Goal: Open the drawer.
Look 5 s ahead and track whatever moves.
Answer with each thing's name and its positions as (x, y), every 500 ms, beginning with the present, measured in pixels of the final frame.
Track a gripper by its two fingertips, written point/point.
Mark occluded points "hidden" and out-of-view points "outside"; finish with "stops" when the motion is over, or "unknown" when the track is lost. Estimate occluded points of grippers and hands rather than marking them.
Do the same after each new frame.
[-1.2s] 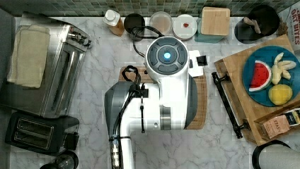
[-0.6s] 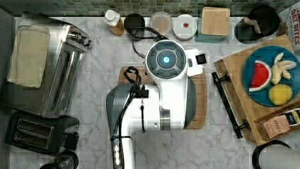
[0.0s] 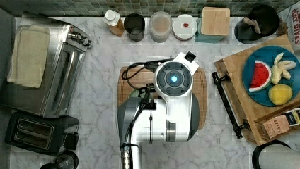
gripper: (182, 84)/(159, 87) (197, 95)/(175, 102) (217, 90)/(196, 99) (231, 87)/(210, 96) (240, 93)/(219, 101) (243, 99)/(222, 106) (233, 106)/(214, 112) (234, 105)/(215, 111) (233, 105)/(214, 112) (229, 106)/(209, 110) (195, 111)/(177, 116)

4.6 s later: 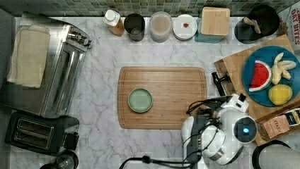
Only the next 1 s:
gripper: (225, 106)/(206, 110) (187, 114)/(169, 121) (167, 130)/(152, 141)

